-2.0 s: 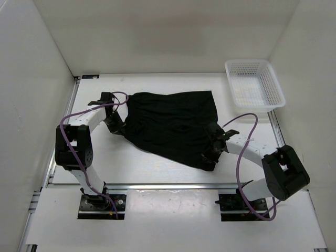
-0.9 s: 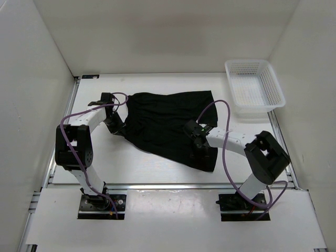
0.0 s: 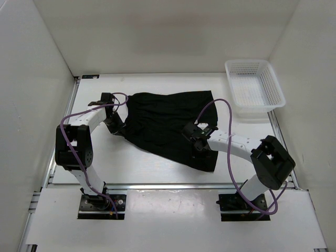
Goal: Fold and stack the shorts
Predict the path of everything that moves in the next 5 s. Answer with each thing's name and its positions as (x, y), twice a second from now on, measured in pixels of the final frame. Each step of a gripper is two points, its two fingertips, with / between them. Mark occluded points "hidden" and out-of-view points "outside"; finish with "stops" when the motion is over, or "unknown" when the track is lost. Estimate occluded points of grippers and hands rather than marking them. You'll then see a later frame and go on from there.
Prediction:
black shorts: (174, 126) (174, 126) (174, 126) (175, 128) (176, 134) (173, 136) (173, 136) (171, 128) (169, 113) (169, 105) (169, 102)
robot's left gripper: (125, 135)/(125, 135) (125, 135)/(125, 135) (125, 135)/(125, 135) (124, 136)/(124, 136) (123, 139)/(123, 139) (121, 148)/(121, 148) (121, 147)/(121, 147) (121, 136)/(121, 136) (124, 105)/(124, 105) (116, 95)/(127, 85) (115, 108)/(124, 102)
robot's right gripper: (199, 157)/(199, 157) (196, 159)/(200, 159) (198, 157)/(198, 157) (203, 161)/(203, 161) (199, 172)/(214, 171) (207, 167)/(218, 175) (206, 173)/(211, 177) (212, 149)/(212, 149) (211, 109)/(211, 109) (204, 87)/(217, 95) (199, 109)/(212, 117)

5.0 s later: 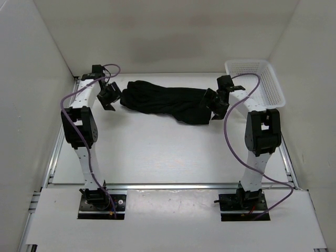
black shorts: (169, 102) (169, 102) (169, 111) (172, 143) (175, 149) (175, 149) (175, 147) (177, 139) (176, 135) stops
robot's left gripper: (115, 110)/(126, 103) (130, 104)/(133, 102) (128, 113)/(129, 112) (118, 157)/(132, 148) (115, 130)/(130, 123) (128, 135)/(133, 134) (130, 134)/(130, 134) (129, 115)/(129, 115) (116, 115)/(131, 109) (123, 126)/(123, 126) (135, 120)/(135, 120)
robot's right gripper: (199, 110)/(212, 118) (194, 110)/(199, 114) (202, 123)/(202, 123) (207, 162)/(219, 166) (216, 145)/(224, 147) (213, 140)/(221, 142) (217, 137)/(217, 137) (225, 124)/(225, 124) (214, 113)/(228, 116) (212, 137)/(212, 137) (212, 137)/(212, 137)

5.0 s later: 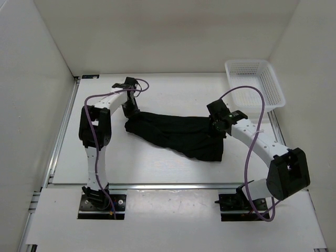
black shorts: (177, 134) (176, 134) (176, 134) (172, 134) (165, 136) (177, 139) (184, 141) (187, 141) (187, 140) (188, 140) (191, 140)
robot's left gripper: (135, 120)/(135, 120) (120, 109)/(136, 103) (124, 135)/(138, 128) (126, 128)/(128, 127) (126, 114)/(129, 114) (163, 119)/(167, 120) (178, 126)/(182, 126) (189, 130)/(207, 133) (159, 111)/(173, 110) (150, 128)/(150, 128) (156, 131)/(156, 131)
robot's right gripper: (211, 137)/(212, 137) (214, 132)/(216, 133) (215, 132)/(216, 133) (215, 133)/(217, 133) (215, 133)/(216, 134) (213, 144)/(214, 144) (213, 150)/(213, 150) (210, 148)/(210, 148) (220, 144)/(224, 147) (187, 130)/(187, 130) (207, 139)/(207, 139)

